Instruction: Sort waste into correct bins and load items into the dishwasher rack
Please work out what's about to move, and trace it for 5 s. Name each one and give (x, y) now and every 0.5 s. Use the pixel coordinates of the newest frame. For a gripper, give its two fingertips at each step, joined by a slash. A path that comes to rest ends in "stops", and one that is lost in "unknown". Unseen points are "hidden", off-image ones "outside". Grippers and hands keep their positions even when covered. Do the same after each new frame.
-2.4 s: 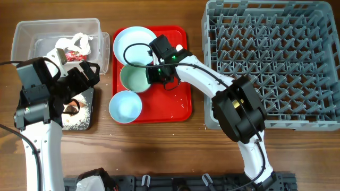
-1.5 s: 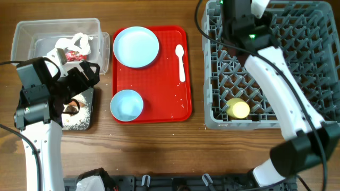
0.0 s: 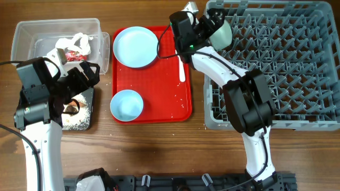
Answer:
light blue bowl: (126, 106) (126, 106) (126, 106) (131, 101) (139, 94) (228, 34) (235, 46) (235, 54) (227, 62) hidden (223, 66)
robot's right gripper: (208, 25)/(223, 10) (182, 26)/(209, 14) (137, 95)/(155, 92) (146, 98)/(147, 98) (158, 93)/(158, 93) (250, 47)/(250, 47) (249, 47)/(250, 47) (242, 52)/(242, 52) (213, 75)/(230, 58) (153, 52)/(176, 44) (146, 50)/(159, 50)

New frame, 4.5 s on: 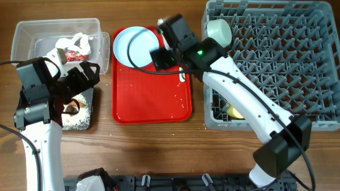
light blue plate: (136, 47) (136, 47) (136, 49) (141, 60) (183, 40) hidden hidden (252, 36) (253, 38) stops
robot's right gripper: (153, 52)/(176, 44) (146, 50)/(159, 50) (152, 55)/(159, 56) (162, 67)/(162, 67) (199, 33)/(199, 33) (295, 15)/(295, 15) (286, 14)/(286, 14) (269, 25)/(275, 21) (186, 44)/(212, 30) (159, 56)/(175, 53) (172, 58)/(186, 59)

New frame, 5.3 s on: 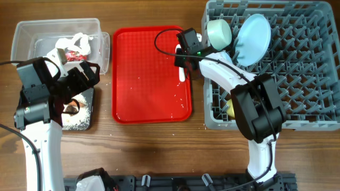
white plastic spoon: (181, 63) (180, 63) (180, 63) (180, 63) (180, 63) (180, 64) (193, 48) (253, 63) (260, 83) (256, 92) (256, 93)
robot's right gripper: (179, 58)/(188, 60) (178, 55)/(193, 57) (176, 56)/(185, 52) (175, 58)/(184, 55) (177, 61)/(181, 60) (178, 62)/(180, 61) (187, 38)/(189, 37) (265, 60)/(267, 62) (268, 76)/(269, 87) (272, 63)/(283, 88) (270, 88)/(298, 100)

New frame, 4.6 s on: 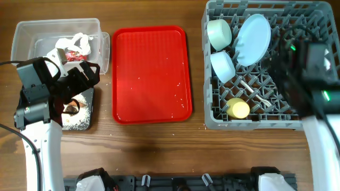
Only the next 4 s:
robot's left gripper: (76, 79)/(98, 67) (76, 79)/(98, 67) (77, 79)/(98, 67) (76, 79)/(98, 67) (76, 79)/(98, 67) (81, 86)/(106, 80) (84, 99)/(111, 97) (86, 102)/(112, 100) (86, 102)/(112, 100)
robot's right gripper: (270, 60)/(289, 85) (271, 92)/(302, 103) (250, 85)/(282, 83) (237, 99)/(264, 95) stops

